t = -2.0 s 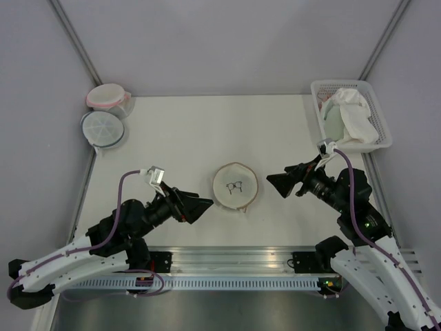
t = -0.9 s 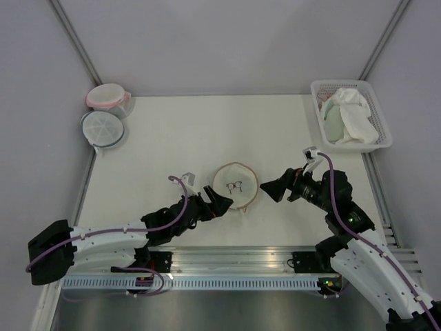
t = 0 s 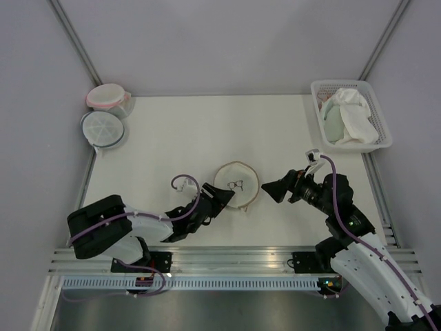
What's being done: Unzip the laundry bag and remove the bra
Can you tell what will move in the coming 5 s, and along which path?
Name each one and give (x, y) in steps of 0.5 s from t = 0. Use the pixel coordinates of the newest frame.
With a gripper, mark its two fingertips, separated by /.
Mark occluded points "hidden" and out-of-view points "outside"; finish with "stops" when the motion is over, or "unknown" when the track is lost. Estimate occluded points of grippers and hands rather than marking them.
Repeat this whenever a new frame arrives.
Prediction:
round white mesh laundry bag with tan zipper: (236, 185) (240, 184) (244, 183) (245, 182) (245, 183) (245, 183) (247, 184) (240, 187) (239, 185) (243, 180) (243, 182)
robot's left gripper: (226, 200)/(233, 191) (234, 195)/(234, 195) (239, 188)/(239, 188) (239, 190)/(239, 190) (240, 192)/(240, 192) (241, 191)/(241, 191) (242, 192)/(242, 192) (229, 197)/(229, 197) (226, 196)/(226, 196) (223, 176)/(240, 173) (217, 196)/(229, 188)
robot's right gripper: (262, 185)/(277, 181) (268, 192)/(268, 192) (256, 205)/(274, 201) (258, 200)/(267, 199) (254, 203)/(259, 202) (255, 204)/(259, 204) (262, 202)/(262, 202) (267, 197)/(267, 197) (268, 188)/(268, 188) (267, 195)/(267, 195) (246, 200)/(246, 200)

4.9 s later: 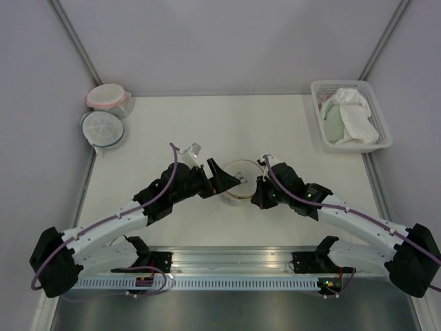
round white mesh laundry bag with tan zipper: (243, 182) (240, 184) (240, 184) (241, 185) (245, 185) (246, 185) (238, 193) (238, 199) (259, 185) (252, 188) (250, 189)
robot's left gripper: (224, 186)/(238, 180) (217, 211)/(227, 198) (232, 198)/(241, 184) (239, 191)/(239, 191) (242, 198)/(242, 198) (232, 195)/(245, 193) (220, 204)/(230, 194) (204, 209)/(211, 197) (210, 213)/(219, 199) (231, 209)/(240, 196) (243, 201)/(249, 192)
robot's right gripper: (252, 200)/(252, 200) (240, 201)/(240, 201) (242, 203)/(242, 203) (246, 204)/(246, 204) (270, 195)/(270, 195) (274, 182)/(274, 182) (260, 192)/(260, 192) (263, 191)/(263, 191) (275, 184)/(275, 184) (253, 202)/(253, 202) (249, 209)/(249, 209)

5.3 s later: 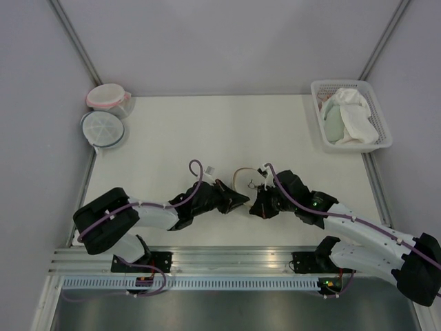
round white mesh laundry bag with tan zipper: (251, 190) (248, 188) (250, 181) (248, 179) (240, 184) (241, 184) (244, 184) (248, 184) (251, 185) stops
robot's left gripper: (248, 198)/(248, 198) (240, 196)/(240, 196) (232, 183)/(234, 182) (216, 187)/(228, 178) (216, 208)/(224, 197) (239, 197)/(243, 193) (235, 191)/(235, 191) (221, 196)/(230, 185) (201, 199)/(209, 189) (196, 202)/(204, 192) (195, 207)/(204, 196)
robot's right gripper: (250, 211)/(250, 211) (270, 201)/(270, 201) (275, 186)/(275, 186) (267, 189)/(267, 189) (238, 206)/(238, 206) (237, 208)/(237, 208) (252, 202)/(252, 202) (276, 190)/(277, 190) (247, 196)/(269, 188) (232, 200)/(248, 190) (242, 187)/(242, 187)

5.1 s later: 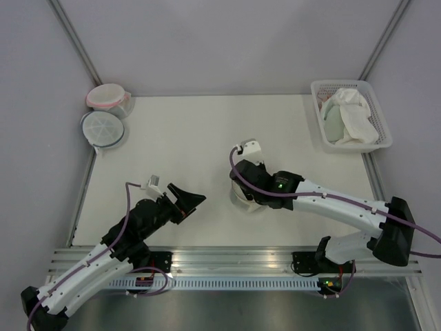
round white mesh laundry bag with tan zipper: (252, 186) (262, 186) (267, 186) (267, 187) (265, 187) (258, 180) (254, 175) (251, 180) (247, 188) (244, 189) (243, 190)
black bra: hidden (250, 183) (251, 183) (250, 184) (248, 184) (239, 178) (241, 160) (286, 115) (331, 90) (343, 108) (345, 112)
robot's left gripper: (195, 207)/(204, 196) (199, 206)/(209, 195) (222, 180)/(235, 178) (231, 188)/(231, 188) (231, 190)/(231, 190) (230, 192)/(230, 192) (227, 194)/(227, 194) (223, 200)/(223, 200) (219, 200)/(219, 200) (216, 200)/(216, 200) (214, 198)/(214, 198)
robot's right gripper: (252, 177)/(252, 177) (288, 161)/(314, 167) (260, 176)/(284, 174) (250, 179)/(271, 175) (246, 177)/(251, 175) (244, 166)/(244, 166) (244, 147)/(244, 147) (298, 83)/(298, 83) (354, 84)/(354, 84) (326, 96)/(345, 110) (278, 171)/(295, 177)

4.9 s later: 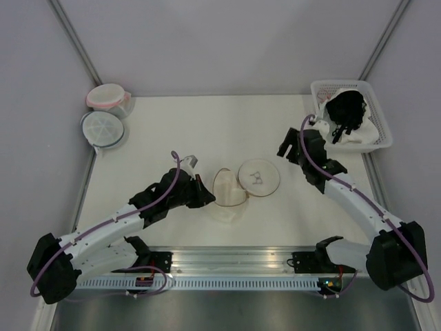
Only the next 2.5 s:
round white mesh laundry bag with tan zipper: (243, 190) (243, 190) (239, 187) (236, 191) (232, 197) (233, 197)
robot's left gripper: (214, 198)/(214, 198) (212, 201)/(212, 201) (213, 199)/(213, 199) (195, 186)/(210, 180) (167, 192)/(180, 183) (194, 197)/(211, 190)
robot's right gripper: (282, 147)/(301, 153) (269, 181)/(279, 184) (273, 170)/(273, 170) (249, 160)/(249, 160) (212, 218)/(224, 200) (238, 179)/(262, 170)

